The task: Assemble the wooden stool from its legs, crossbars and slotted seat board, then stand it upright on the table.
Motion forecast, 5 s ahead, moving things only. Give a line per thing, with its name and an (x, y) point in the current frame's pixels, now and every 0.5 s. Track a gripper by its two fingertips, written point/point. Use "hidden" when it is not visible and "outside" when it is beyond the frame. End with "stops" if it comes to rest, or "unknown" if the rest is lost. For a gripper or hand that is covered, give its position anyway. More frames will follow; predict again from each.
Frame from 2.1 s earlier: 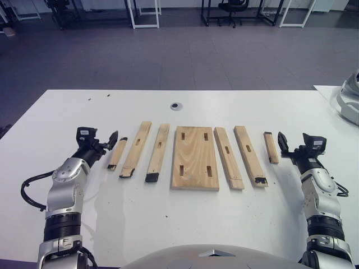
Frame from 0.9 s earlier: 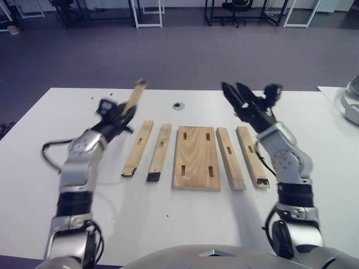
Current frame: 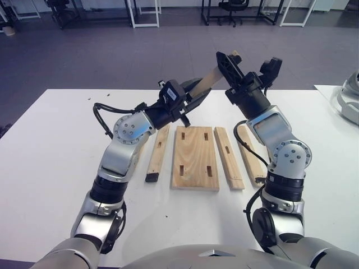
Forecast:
short wooden crossbar: (212, 78) (244, 139) (245, 137) (240, 137) (238, 138) (239, 138) (243, 129) (219, 110) (218, 110) (170, 133) (168, 145)
long slotted wooden leg: (229, 158) (229, 157) (230, 156) (233, 156) (234, 156) (234, 156) (238, 145) (199, 113) (198, 113) (146, 138) (142, 148)
left gripper: (203, 78)/(211, 88) (177, 100)/(190, 112) (173, 103)/(186, 113) (170, 105)/(184, 114) (169, 106)/(182, 115) (167, 107)/(181, 115) (167, 104)/(181, 110) (184, 86)/(191, 82) (185, 91)/(191, 87) (133, 123)/(138, 118) (132, 133)/(138, 129)
right gripper: (218, 52)/(230, 55) (247, 123)/(256, 125) (248, 121)/(257, 123) (239, 123)/(245, 123) (232, 136)/(240, 134) (228, 154)/(241, 150) (233, 147)/(247, 143) (201, 127)/(217, 117) (200, 127)/(216, 117) (217, 159)/(227, 144) (210, 170)/(218, 154)

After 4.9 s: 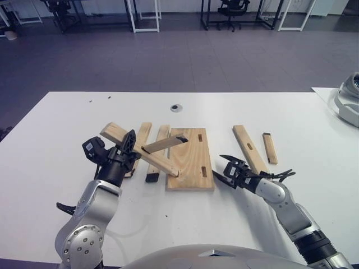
slotted wooden seat board: (190, 160) (186, 160) (198, 158) (202, 158) (204, 158) (204, 158) (204, 158) (204, 158) (205, 158) (206, 158) (208, 156)
short wooden crossbar: (165, 143) (182, 153) (200, 151) (208, 152) (213, 153) (213, 153) (213, 153) (213, 153) (213, 153) (217, 151) (222, 149)
long slotted wooden leg: (140, 150) (151, 142) (170, 142) (177, 144) (181, 147) (181, 147) (181, 147) (181, 147) (182, 147) (187, 147) (193, 147)
long slotted wooden leg: (158, 153) (158, 154) (158, 154) (158, 153) (158, 151) (167, 133) (202, 60) (218, 66) (260, 143) (267, 151) (264, 141)
left gripper: (128, 134)/(134, 129) (148, 129)/(158, 126) (168, 115)/(181, 113) (163, 129)/(176, 131) (151, 149)/(165, 157) (156, 138)/(167, 144) (178, 76)/(193, 85) (190, 80)/(204, 92) (158, 132)/(172, 146) (165, 160)/(178, 172) (179, 159)/(195, 172)
right gripper: (212, 170)/(219, 155) (203, 167)/(212, 151) (231, 150)/(244, 139) (240, 144)/(254, 134) (245, 141)/(260, 132) (240, 122)/(253, 116) (227, 40)/(237, 44) (230, 29)/(240, 34) (274, 118)/(282, 122) (282, 127)/(289, 131) (269, 118)/(278, 120)

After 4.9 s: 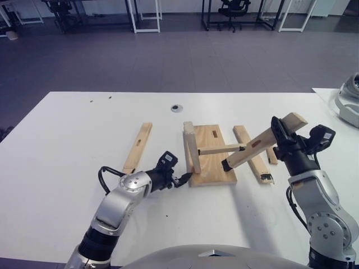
slotted wooden seat board: (208, 156) (208, 155) (208, 155) (206, 155) (201, 166) (193, 177) (199, 162) (205, 159) (200, 159) stops
short wooden crossbar: (222, 149) (224, 147) (225, 146) (218, 148) (204, 162) (176, 168) (177, 132) (183, 124) (203, 112) stops
long slotted wooden leg: (192, 147) (196, 146) (200, 145) (190, 145) (174, 152) (154, 148) (178, 114) (188, 107) (226, 108) stops
long slotted wooden leg: (265, 141) (259, 139) (254, 137) (248, 140) (237, 161) (202, 180) (171, 145) (171, 137) (181, 106) stops
left gripper: (176, 161)/(192, 173) (190, 153)/(207, 165) (203, 145)/(221, 157) (190, 141)/(209, 154) (165, 143)/(182, 165) (144, 176)/(150, 197) (152, 126)/(159, 140) (165, 156)/(165, 176) (171, 127)/(181, 138) (160, 117)/(175, 127) (161, 110)/(177, 120)
right gripper: (273, 117)/(281, 119) (254, 124)/(266, 122) (235, 131)/(252, 124) (235, 144)/(250, 134) (245, 180)/(251, 164) (213, 165)/(219, 151) (243, 156)/(247, 142) (228, 138)/(236, 127) (220, 154)/(227, 142) (259, 149)/(272, 146) (267, 151)/(278, 149)

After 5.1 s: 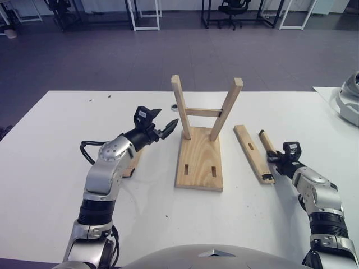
short wooden crossbar: (269, 146) (197, 73) (167, 92) (137, 112) (123, 126) (124, 129) (120, 131) (120, 130) (121, 130) (129, 98) (139, 59)
long slotted wooden leg: (136, 149) (136, 149) (136, 149) (136, 149) (136, 149) (134, 150) (125, 150) (125, 149) (126, 149) (141, 117) (161, 78)
left gripper: (162, 109)/(178, 119) (198, 44)/(206, 42) (167, 71)/(174, 69) (135, 97)/(142, 95) (121, 115)/(127, 114) (121, 118)/(127, 118) (118, 120)/(125, 120) (119, 135)/(130, 137) (118, 151)/(130, 154) (127, 127)/(141, 133) (139, 95)/(155, 103)
right gripper: (268, 152)/(277, 150) (199, 95)/(214, 91) (209, 111)/(220, 107) (218, 126)/(226, 122) (222, 138)/(228, 134) (220, 139)/(227, 135) (223, 139)/(229, 136) (224, 138)/(230, 135) (223, 139)/(229, 135) (220, 99)/(228, 97) (217, 50)/(226, 48)

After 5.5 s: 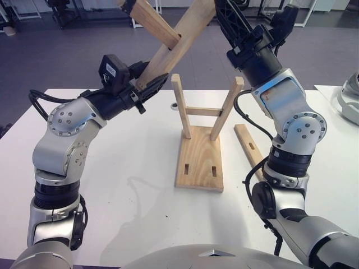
slotted wooden seat board: (200, 159) (200, 159) (200, 159) (201, 159) (208, 158) (216, 157) (220, 154) stops
short wooden crossbar: (203, 112) (203, 112) (203, 112) (204, 112) (207, 112) (213, 111) (216, 109) stops
short wooden crossbar: (149, 19) (166, 36) (190, 70) (236, 147) (236, 143) (229, 144) stops
long slotted wooden leg: (226, 108) (226, 108) (226, 108) (227, 108) (229, 108) (234, 106) (237, 104) stops
long slotted wooden leg: (181, 106) (181, 106) (181, 106) (181, 107) (185, 109) (192, 109) (195, 107) stops
long slotted wooden leg: (181, 38) (193, 53) (213, 83) (256, 154) (262, 145) (259, 139) (260, 136) (264, 136) stops
long slotted wooden leg: (254, 154) (254, 154) (254, 154) (254, 154) (254, 154) (254, 154) (254, 154) (254, 154) (253, 154) (252, 154) (289, 29)
left gripper: (151, 62)/(168, 73) (161, 73)/(176, 86) (166, 96)/(180, 111) (159, 152)/(170, 168) (175, 150)/(185, 166) (181, 133)/(195, 150) (177, 122)/(193, 138) (172, 113)/(188, 130) (163, 104)/(181, 118) (152, 89)/(172, 98) (167, 1)/(182, 0)
right gripper: (213, 0)/(224, 0) (219, 12)/(230, 14) (233, 44)/(243, 47) (275, 127)/(282, 131) (274, 119)/(283, 122) (260, 113)/(273, 113) (259, 110)/(273, 111) (290, 71)/(310, 71) (313, 49)/(326, 52) (249, 161)/(266, 159) (286, 56)/(309, 48)

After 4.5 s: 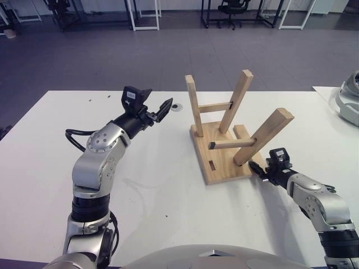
slotted wooden seat board: (220, 154) (220, 154) (220, 154) (220, 154) (220, 154) (220, 154) (200, 150) (199, 149) (200, 150) (204, 151) (207, 153)
short wooden crossbar: (216, 107) (216, 107) (216, 107) (216, 107) (216, 107) (216, 107) (207, 105) (207, 105) (208, 105) (209, 106) (211, 108)
short wooden crossbar: (232, 143) (232, 143) (232, 143) (232, 143) (232, 143) (232, 145) (197, 140) (195, 138) (197, 140) (204, 142) (212, 145)
long slotted wooden leg: (237, 101) (237, 101) (237, 101) (237, 101) (237, 101) (237, 101) (229, 103) (229, 103) (230, 104) stops
long slotted wooden leg: (195, 105) (195, 105) (195, 105) (195, 105) (195, 105) (195, 105) (186, 99) (187, 98) (188, 98) (189, 101) (190, 103)
long slotted wooden leg: (264, 136) (264, 136) (264, 136) (264, 136) (264, 136) (264, 137) (228, 140) (226, 139) (227, 141) (235, 142) (242, 143)
long slotted wooden leg: (252, 154) (289, 29) (212, 22) (196, 23) (160, 32) (164, 136) (155, 135) (164, 129) (172, 129) (178, 133) (183, 138)
left gripper: (152, 89)/(172, 98) (167, 1)/(182, 0) (160, 0)/(171, 0) (144, 0)/(155, 0) (119, 0)/(127, 0) (150, 114)/(156, 110) (140, 116)/(146, 112) (156, 109)/(163, 105) (167, 104)/(176, 103) (171, 95)/(184, 99) (176, 86)/(192, 95)
right gripper: (249, 161)/(266, 159) (286, 56)/(309, 48) (221, 53)/(241, 29) (218, 58)/(247, 22) (230, 48)/(273, 4) (254, 155)/(264, 138) (219, 163)/(232, 142) (218, 163)/(231, 142) (220, 152)/(234, 133) (228, 126)/(246, 113) (236, 100)/(257, 92)

